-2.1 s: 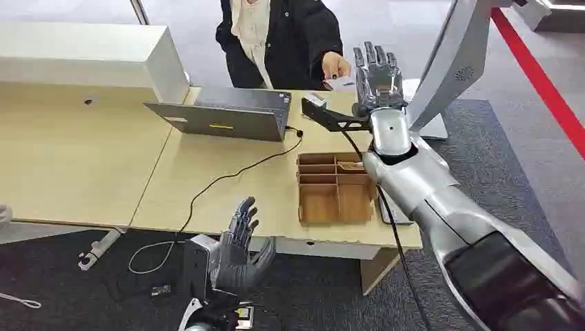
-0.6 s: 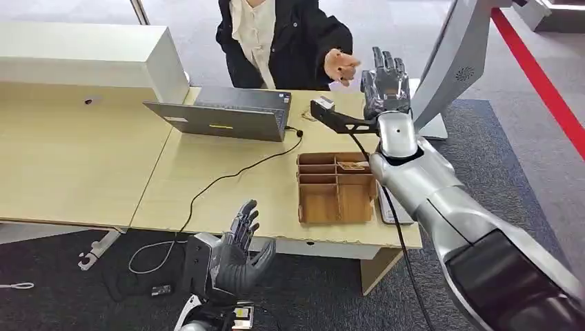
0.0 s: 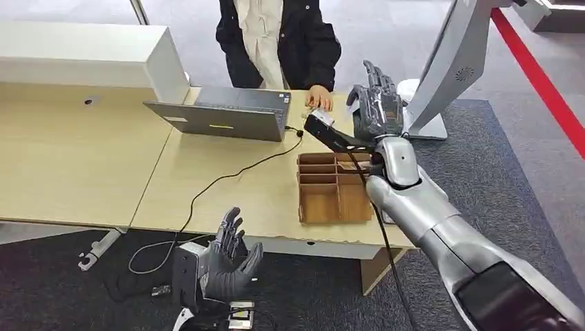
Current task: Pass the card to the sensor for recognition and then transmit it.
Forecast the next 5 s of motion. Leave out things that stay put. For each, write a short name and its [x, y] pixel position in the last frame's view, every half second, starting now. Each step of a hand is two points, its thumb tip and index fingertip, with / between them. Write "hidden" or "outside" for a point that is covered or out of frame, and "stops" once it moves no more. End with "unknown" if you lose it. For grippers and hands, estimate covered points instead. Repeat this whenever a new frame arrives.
white ID card: [360, 107] [394, 118] [428, 128] [441, 134] [431, 147] [413, 171] [414, 186] [423, 198] [423, 204] [419, 207] [407, 198]
right robot hand: [352, 103]/[356, 88] [388, 114]/[393, 100] [425, 124]/[430, 111] [439, 129]/[444, 118] [427, 143]/[432, 132] [409, 169]/[412, 157] [411, 184]/[414, 172] [420, 197]/[424, 185] [421, 202]/[427, 191] [417, 207]/[423, 197] [407, 198]/[412, 188]

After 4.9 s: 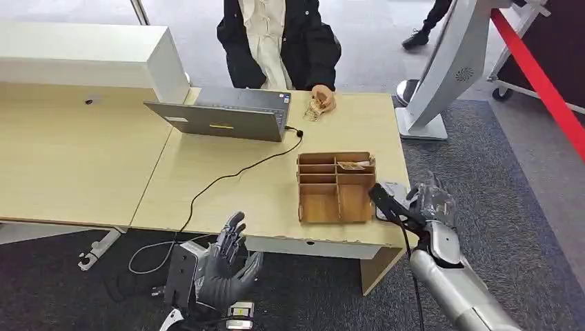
white ID card: [409, 199] [399, 194] [395, 193] [391, 193] [389, 192] [388, 171] [379, 133] [365, 110] [351, 87] [354, 82] [356, 85]
left robot hand: [259, 253]/[241, 213] [259, 254]/[241, 214] [256, 254]/[237, 215] [253, 253]/[233, 216] [250, 253]/[230, 216] [250, 250]/[230, 212] [255, 247]/[236, 207] [265, 248]/[247, 206] [274, 249]/[258, 205] [277, 251]/[263, 207] [278, 253]/[263, 209]
right robot hand: [409, 199]/[413, 189] [402, 194]/[406, 184] [394, 197]/[399, 186] [385, 200]/[391, 188] [382, 200]/[388, 188] [382, 177]/[387, 164] [376, 135]/[379, 121] [364, 111]/[367, 96] [352, 88]/[355, 71] [356, 84]/[360, 66] [364, 90]/[368, 70]
person's hand: [314, 97]/[321, 107] [312, 99]/[320, 107] [310, 100]/[319, 107] [309, 100]/[318, 108] [308, 101]/[318, 108] [309, 102]/[318, 109] [309, 98]/[321, 105] [312, 84]/[330, 91] [315, 70]/[338, 78] [327, 72]/[346, 80] [336, 79]/[349, 88]

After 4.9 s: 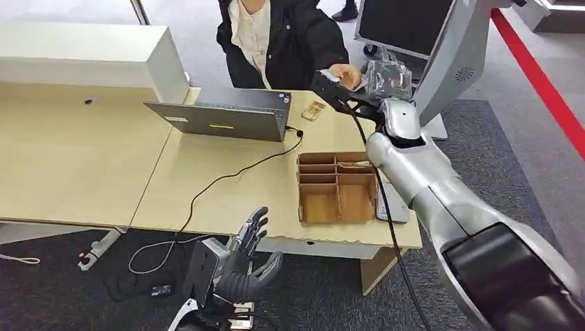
white ID card: [360, 82] [338, 96] [315, 109] [313, 112] [310, 113] [311, 111] [315, 106] [321, 101] [324, 101] stops
left robot hand: [279, 253]/[265, 208] [272, 252]/[257, 209] [266, 251]/[249, 210] [273, 256]/[258, 213] [281, 259]/[268, 213] [279, 254]/[264, 210] [273, 251]/[255, 210] stops
right robot hand: [363, 84]/[367, 67] [366, 115]/[369, 80] [369, 146]/[370, 94] [358, 174]/[359, 129] [355, 174]/[353, 131] [346, 166]/[338, 124] [340, 168]/[331, 131] [350, 172]/[349, 141] [360, 172]/[358, 141] [358, 170]/[357, 138] [349, 168]/[343, 135]
person's hand: [339, 77]/[353, 86] [324, 89]/[336, 96] [308, 101]/[319, 105] [306, 104]/[320, 109] [307, 103]/[317, 109] [308, 102]/[319, 106] [311, 98]/[322, 104] [315, 94]/[327, 101] [316, 94]/[329, 101] [318, 92]/[332, 98] [317, 92]/[332, 97]
bystander's hand: outside outside outside outside outside [18, 259]/[15, 269] [37, 273]/[29, 287] [40, 284]/[31, 298] [32, 279]/[22, 295] [23, 272]/[15, 286] [14, 268]/[9, 280]

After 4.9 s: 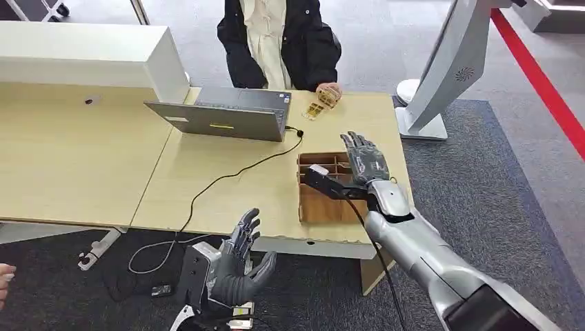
white ID card: [327, 98] [326, 100] [325, 101] [319, 101] [312, 109] stops
gold patterned card: [352, 165] [352, 165] [352, 165] [349, 168] [348, 168] [345, 151] [342, 139] [335, 109] [329, 85] [327, 81] [328, 80]
left robot hand: [272, 253]/[257, 210] [274, 254]/[259, 211] [276, 254]/[261, 211] [278, 254]/[263, 210] [278, 254]/[263, 210] [276, 252]/[261, 208] [276, 251]/[261, 208] [282, 253]/[268, 208] [284, 252]/[271, 207] [280, 249]/[265, 206] [277, 249]/[262, 206]
right robot hand: [348, 168]/[343, 135] [350, 169]/[346, 136] [352, 169]/[349, 137] [351, 170]/[353, 153] [350, 170]/[353, 156] [350, 150]/[348, 137] [348, 137]/[344, 124] [341, 106]/[336, 92] [334, 82]/[330, 67] [332, 79]/[328, 63] [334, 82]/[332, 56]
person's hand: [317, 91]/[333, 97] [316, 92]/[331, 97] [315, 93]/[329, 97] [312, 93]/[323, 97] [306, 101]/[315, 108] [305, 103]/[314, 110] [306, 103]/[315, 109] [308, 81]/[324, 86] [311, 67]/[329, 76] [315, 73]/[326, 88] [323, 72]/[330, 85]

